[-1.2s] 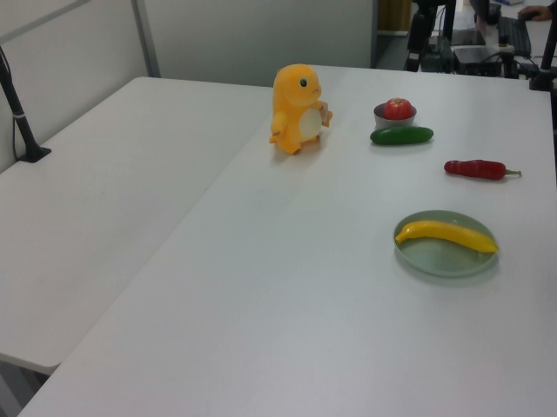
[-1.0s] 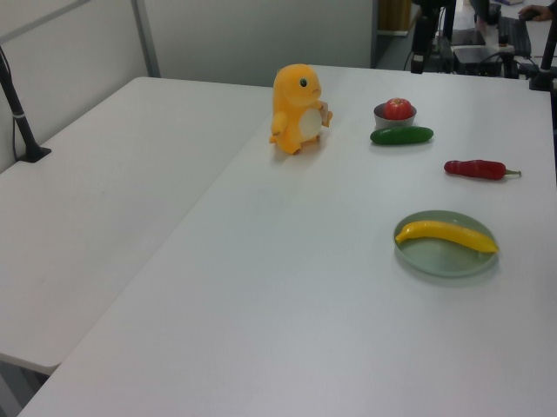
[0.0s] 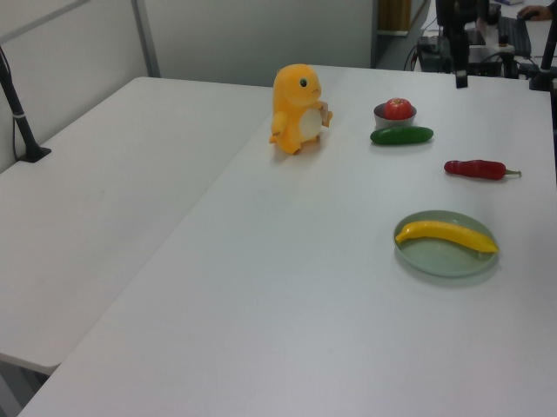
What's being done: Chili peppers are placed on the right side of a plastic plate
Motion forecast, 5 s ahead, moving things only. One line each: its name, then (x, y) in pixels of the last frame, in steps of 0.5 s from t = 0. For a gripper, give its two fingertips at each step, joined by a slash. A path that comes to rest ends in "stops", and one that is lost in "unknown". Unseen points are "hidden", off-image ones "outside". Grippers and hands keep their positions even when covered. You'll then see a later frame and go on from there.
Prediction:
red chili pepper: (478, 169) (478, 169) (478, 169) (478, 169) (478, 169) (479, 166) (485, 153) (471, 168) (465, 181) (468, 195) (472, 206)
gripper: (461, 75)/(462, 87) (477, 111)/(475, 126) (477, 138)/(475, 156) (475, 153)/(475, 172) (477, 161)/(477, 178) (478, 168)/(478, 176) (486, 153)/(486, 161) (468, 166)/(469, 174) (464, 186)/(465, 194) (461, 179)/(462, 195) (446, 160)/(446, 179)

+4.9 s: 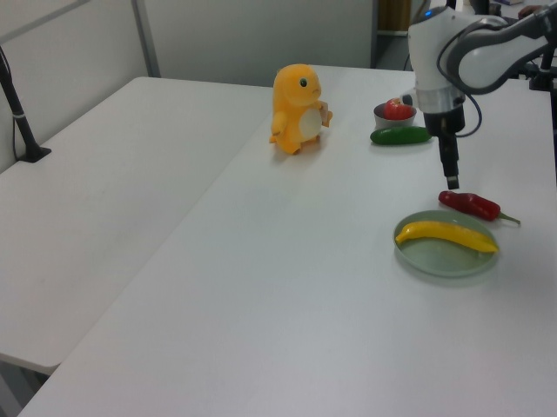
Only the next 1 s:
gripper: (453, 169)/(455, 189) (434, 101)/(425, 119) (440, 56)/(425, 72)

